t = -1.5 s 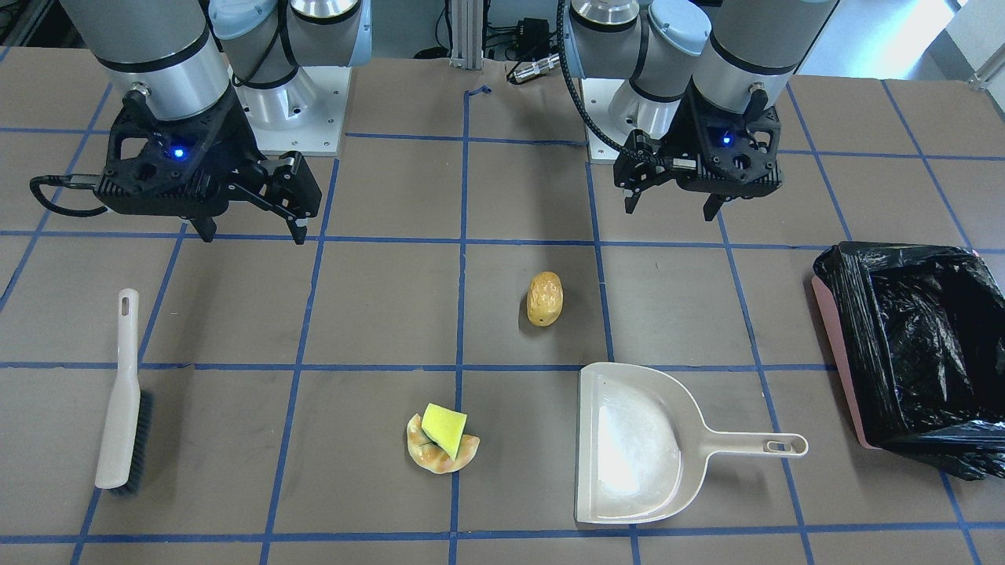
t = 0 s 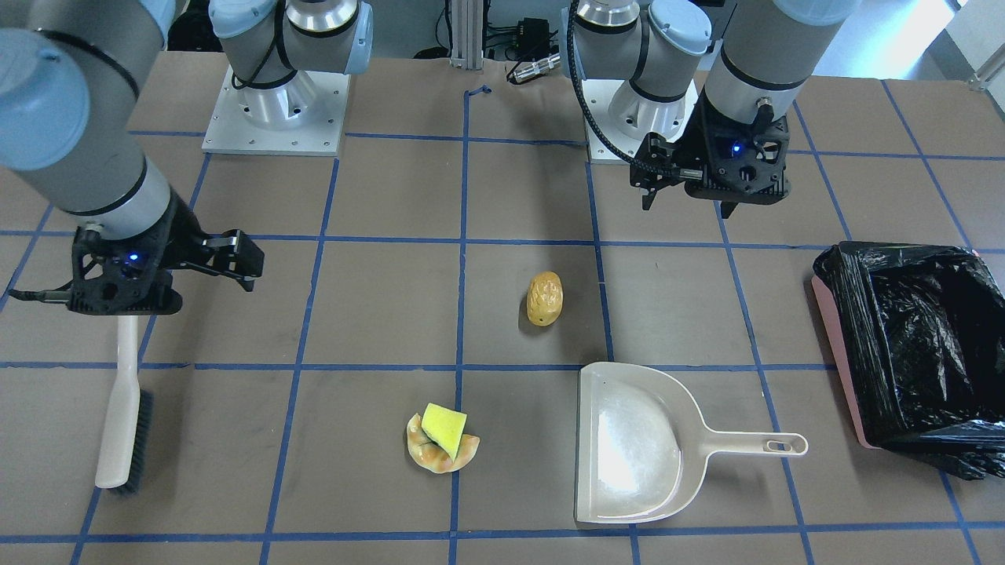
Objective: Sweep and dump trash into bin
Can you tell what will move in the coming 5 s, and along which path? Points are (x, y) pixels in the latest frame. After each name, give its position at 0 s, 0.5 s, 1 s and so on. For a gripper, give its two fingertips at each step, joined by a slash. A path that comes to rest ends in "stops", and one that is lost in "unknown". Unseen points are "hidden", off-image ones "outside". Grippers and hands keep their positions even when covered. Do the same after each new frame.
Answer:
white hand brush: (123, 400) (123, 400) (123, 400) (123, 400) (123, 400) (123, 400) (129, 402) (144, 405) (172, 408) (258, 410) (343, 411)
beige dustpan: (656, 444) (656, 444) (656, 444) (656, 444) (656, 444) (656, 444) (658, 440) (661, 431) (660, 426) (635, 441) (611, 456)
robot's left gripper: (720, 215)/(649, 208) (766, 212)/(697, 229) (780, 260)/(737, 305) (759, 340)/(747, 398) (762, 401)/(759, 461) (764, 420)/(763, 480) (758, 422)/(759, 476) (758, 439)/(758, 460) (778, 441)/(778, 463) (753, 461)/(757, 485) (693, 460)/(698, 483)
robot's right gripper: (250, 284)/(174, 285) (152, 302)/(83, 318) (155, 317)/(91, 337) (163, 325)/(103, 341) (157, 328)/(112, 339) (154, 328)/(112, 338) (146, 331)/(124, 335) (135, 332)/(116, 335) (203, 328)/(182, 329) (319, 338)/(300, 336) (386, 329)/(369, 325)

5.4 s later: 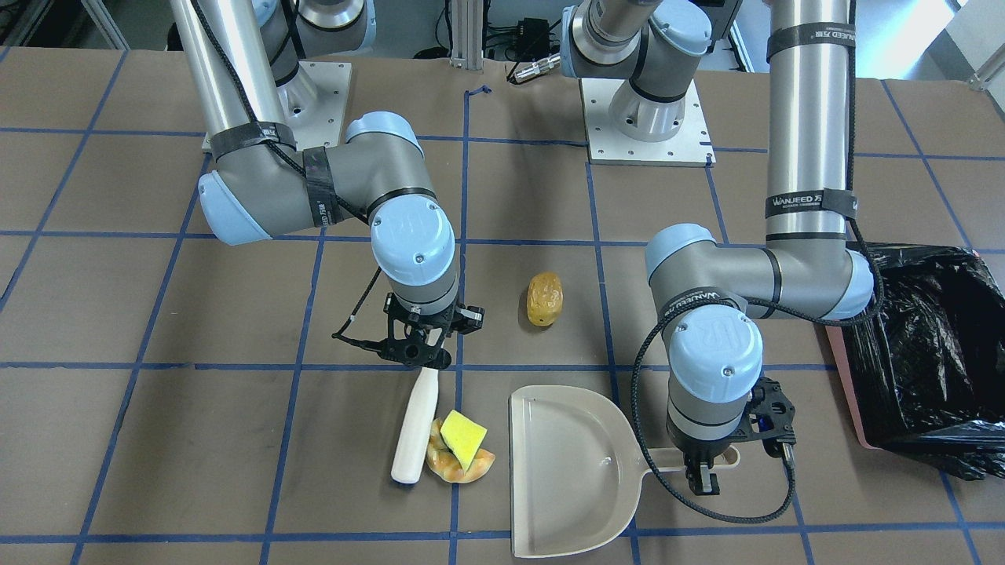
white hand brush: (419, 413) (457, 430) (495, 447) (490, 448) (460, 414) (470, 348) (479, 282) (496, 241) (531, 259) (567, 277) (550, 283)
beige dustpan: (589, 469) (589, 468) (589, 467) (600, 459) (619, 435) (627, 392) (636, 350) (641, 321) (637, 325) (633, 329) (630, 329)
yellow-brown potato: (543, 298) (543, 298) (543, 298) (543, 298) (543, 298) (543, 298) (543, 298) (551, 299) (578, 300) (605, 302) (618, 301)
yellow-green sponge: (462, 435) (514, 453) (567, 472) (604, 477) (622, 455) (630, 412) (638, 369) (643, 340) (639, 342) stops
croissant: (455, 460) (502, 477) (549, 495) (583, 498) (600, 475) (609, 431) (619, 387) (624, 357) (622, 360) stops
robot's left gripper: (690, 453)/(694, 476) (691, 451)/(695, 474) (691, 452)/(695, 475) (695, 451)/(698, 474) (751, 449)/(753, 472) (768, 407)/(769, 428) (744, 348)/(744, 366) (734, 316)/(736, 334) (723, 315)/(726, 332) stops
robot's right gripper: (447, 330)/(431, 327) (510, 349)/(493, 348) (541, 360)/(524, 361) (499, 366)/(481, 368) (440, 326)/(422, 328) (438, 231)/(421, 230) (492, 172)/(477, 169) (521, 176)/(507, 172) (559, 198)/(545, 196) (589, 220)/(575, 220) (597, 223)/(582, 224)

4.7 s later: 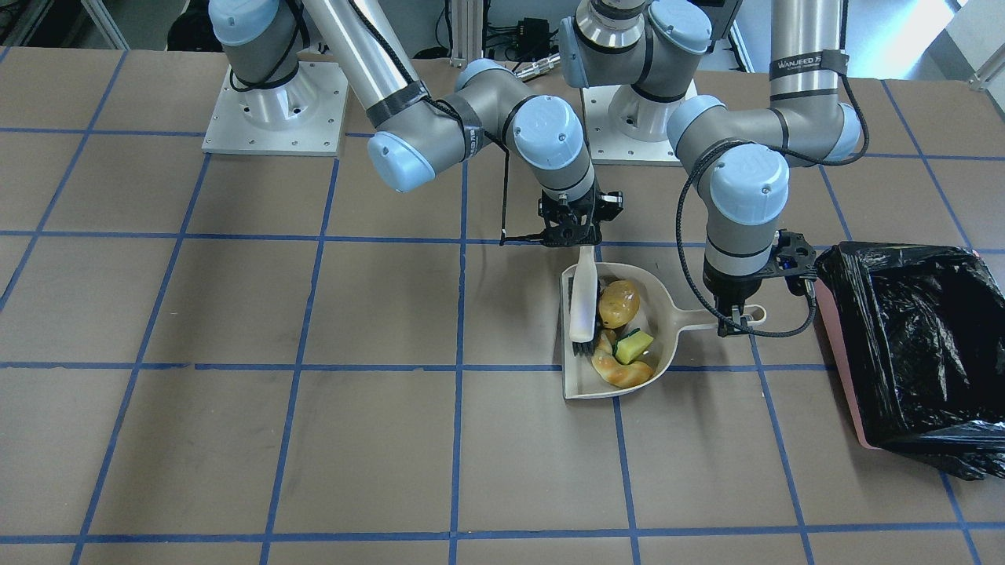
white hand brush: (584, 286) (516, 280) (448, 274) (359, 282) (199, 339) (138, 371) (104, 391) (108, 396) stops
beige dustpan: (631, 331) (628, 326) (625, 321) (631, 320) (682, 331) (806, 313) (901, 307) (952, 315) (979, 324) (978, 331) (977, 339)
yellow-brown potato: (619, 303) (618, 300) (618, 296) (627, 297) (680, 309) (804, 295) (902, 293) (965, 305) (984, 309) (953, 302) (922, 295)
yellow-green sponge: (633, 345) (629, 342) (625, 339) (631, 340) (682, 356) (806, 339) (904, 332) (962, 339) (981, 338) (953, 330) (925, 322)
croissant: (619, 364) (612, 361) (606, 358) (610, 360) (661, 376) (783, 357) (879, 346) (939, 348) (959, 344) (930, 334) (902, 323)
robot's left gripper: (721, 316)/(724, 334) (721, 317)/(724, 335) (714, 316)/(717, 334) (725, 314)/(727, 334) (789, 332)/(794, 354) (919, 323)/(927, 344) outside outside outside outside outside
robot's right gripper: (596, 223)/(582, 224) (573, 216)/(559, 217) (499, 194)/(484, 193) (380, 204)/(362, 202) (223, 264)/(204, 264) (143, 310)/(124, 310) (136, 319)/(118, 318) (141, 321)/(123, 321) (147, 330)/(113, 330) (142, 335)/(78, 337) (90, 320)/(13, 320)

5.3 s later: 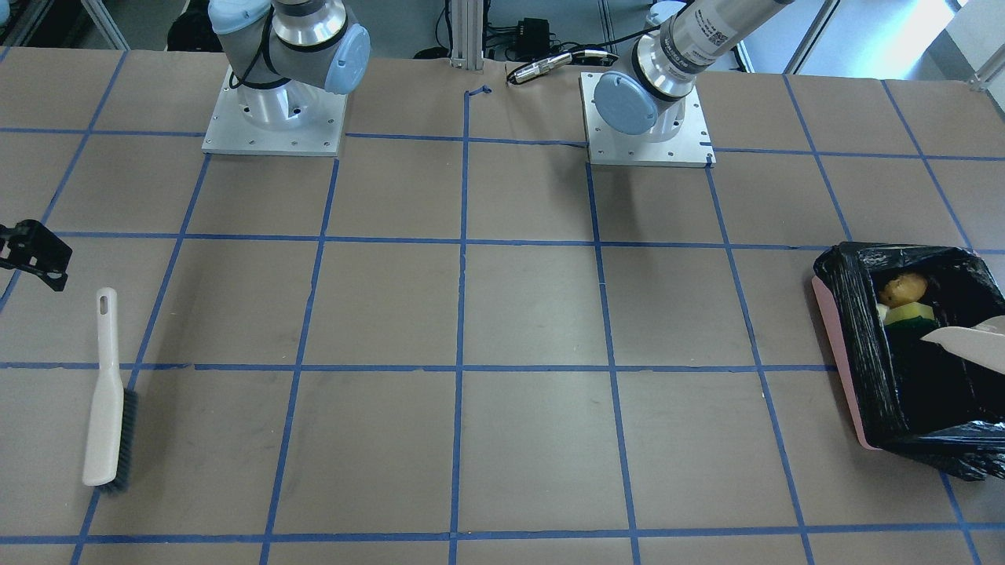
beige dustpan: (977, 344) (974, 336) (960, 346) (923, 391) (886, 436) (815, 449) (735, 455) (673, 464) (656, 475) (656, 471) (656, 466)
robot's left gripper: outside outside outside outside outside (944, 485)/(960, 508) (807, 432)/(813, 456) (778, 451)/(787, 475) (756, 453)/(763, 476) stops
robot's right gripper: (59, 286)/outside (82, 239)/outside (177, 217)/(86, 212) (201, 218)/(113, 213) (221, 224)/(133, 223) (244, 220)/(156, 222) (243, 231)/(154, 233) (243, 242)/(154, 244) stops

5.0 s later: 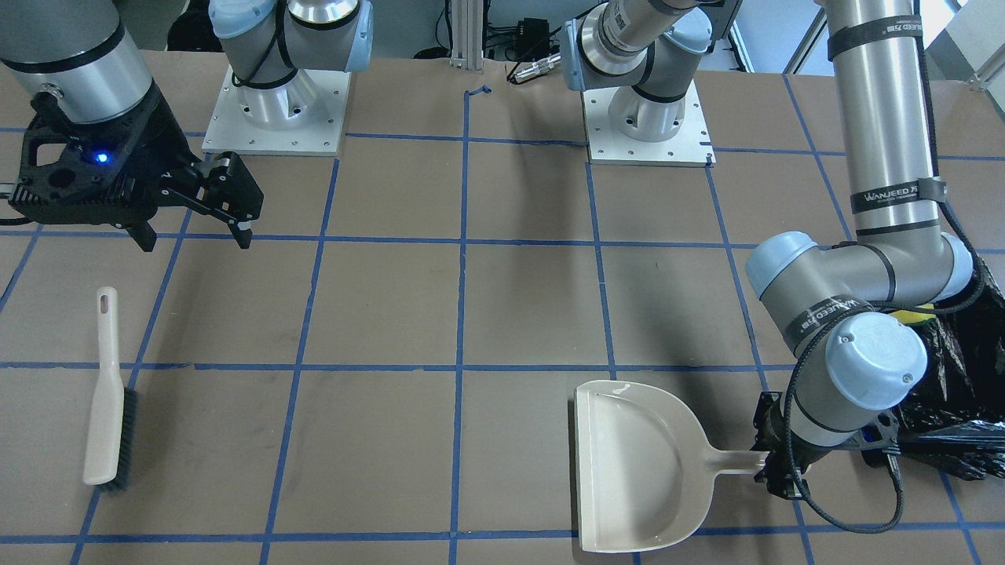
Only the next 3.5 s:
robot's left gripper: (757, 457)/(762, 479) (757, 455)/(761, 479) (761, 444)/(769, 491) (803, 421)/(797, 483) (852, 337)/(796, 377) (742, 276)/(668, 294) (722, 247)/(647, 253) (753, 237)/(677, 234)

